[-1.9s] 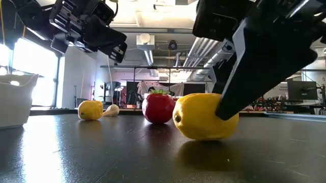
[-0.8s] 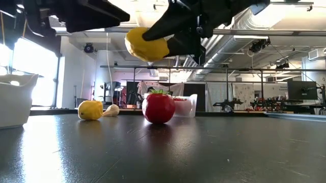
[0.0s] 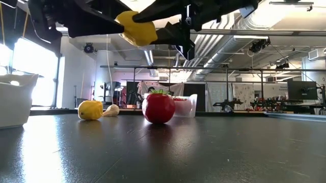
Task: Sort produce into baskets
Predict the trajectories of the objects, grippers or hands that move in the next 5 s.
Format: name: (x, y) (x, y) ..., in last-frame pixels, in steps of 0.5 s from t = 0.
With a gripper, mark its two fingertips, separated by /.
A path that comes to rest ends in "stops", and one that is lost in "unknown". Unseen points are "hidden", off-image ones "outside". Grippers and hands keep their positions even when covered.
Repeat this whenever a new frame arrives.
yellow lemon: (136, 28) (136, 28) (108, 21) hidden hidden hidden hidden hidden hidden hidden hidden
left gripper: (123, 29)/(133, 15) (124, 30)/(130, 15) (95, 18)/(101, 7) outside outside outside outside outside (52, 8)/(77, 21) (91, 14)/(104, 25) (101, 24)/(101, 30)
right gripper: (134, 18)/(149, 40) (134, 17)/(149, 40) (135, 11)/(143, 36) (138, 19)/(144, 39) (143, 36)/(150, 47) (144, 40)/(151, 49) (145, 41)/(151, 50) (148, 45)/(155, 53) (159, 59)/(168, 64) (157, 68)/(167, 72) (150, 83)/(162, 87)

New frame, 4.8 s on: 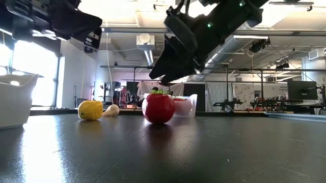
red tomato: (158, 108) (158, 108) (158, 108) (157, 88) (157, 81) (159, 90) (161, 100) (163, 106) stops
left gripper: (101, 21)/(101, 28) (100, 28)/(100, 31) (101, 31)/(101, 33) (104, 28)/(104, 31) (106, 26)/(106, 29) (107, 27)/(106, 29) (107, 27)/(107, 29) (108, 28)/(107, 30) (110, 33)/(110, 35) (113, 46)/(113, 48) (109, 68)/(108, 67)
right gripper: (150, 76)/(161, 82) (148, 93)/(163, 94) (146, 102)/(163, 101) (147, 83)/(163, 83) (150, 76)/(165, 76) (152, 86)/(166, 86) (153, 95)/(167, 94) (153, 94)/(164, 94) (149, 86)/(154, 86) (152, 75)/(155, 75) (172, 75)/(175, 75)

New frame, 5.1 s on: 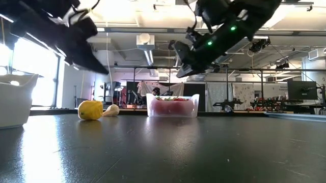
garlic bulb: (112, 111) (112, 111) (112, 111) (118, 98) (126, 83) (131, 63) (132, 37) (133, 15) (139, 13) (159, 1) hidden
left gripper: (107, 73)/(106, 72) (107, 90)/(108, 89) (107, 108)/(109, 106) (114, 101)/(116, 99) (123, 88)/(123, 85) (129, 69)/(129, 67) (132, 43)/(130, 41) (134, 21)/(131, 21) (136, 25)/(132, 23) (138, 38)/(134, 30) (138, 39)/(134, 31)
right gripper: (177, 76)/(180, 76) (180, 75)/(183, 75) (183, 74)/(185, 74) (178, 67)/(180, 66) (170, 59)/(174, 56) (159, 45)/(164, 45) (140, 23)/(150, 32) (126, 6)/(138, 21) (132, 5)/(144, 15) (153, 0)/(163, 0) outside

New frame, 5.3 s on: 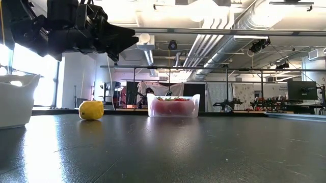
yellow lemon: (91, 110) (91, 110) (91, 110) (91, 110) (91, 110) (91, 110) (91, 110) (91, 110) (91, 110) (92, 110) (85, 75)
left gripper: (138, 40)/(134, 32) (138, 39)/(134, 32) (138, 39)/(134, 32) (140, 42)/(137, 35) (140, 54)/(138, 48) (133, 69)/(132, 68) (113, 80)/(118, 78) (93, 92)/(104, 88) (88, 100)/(99, 96) (93, 105)/(98, 102) (83, 71)/(92, 69)
right gripper: outside outside outside outside (232, 40)/(242, 54) (185, 96)/(187, 96) (184, 92)/(186, 93) (183, 88)/(185, 89) stops

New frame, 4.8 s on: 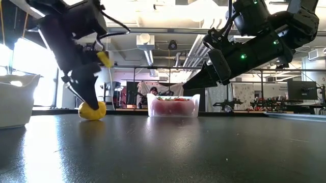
yellow lemon: (92, 110) (73, 22) hidden hidden hidden hidden hidden hidden hidden hidden hidden
left gripper: (96, 109)/(98, 106) (62, 14)/(84, 13) outside outside outside (58, 53)/(62, 40) (100, 59)/(108, 49) (123, 45)/(124, 42) (119, 43)/(118, 41) (109, 46)/(108, 45) (99, 54)/(98, 52)
right gripper: (183, 86)/(184, 87) (183, 86)/(184, 87) (183, 86)/(184, 87) (183, 86)/(184, 87) (183, 86)/(184, 87) (182, 87)/(183, 88) (175, 80)/(177, 82) (193, 56)/(195, 57) (219, 49)/(221, 51) (239, 45)/(241, 49) (247, 42)/(250, 49)

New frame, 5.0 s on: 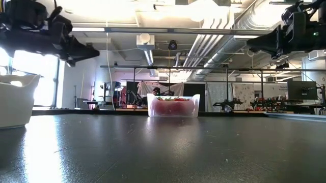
left gripper: (99, 54)/(98, 52) (88, 52)/(88, 51) (89, 53)/(88, 51) (91, 66)/(90, 65) stops
right gripper: (247, 42)/(250, 49) (251, 37)/(253, 39) (250, 55)/(251, 57) stops

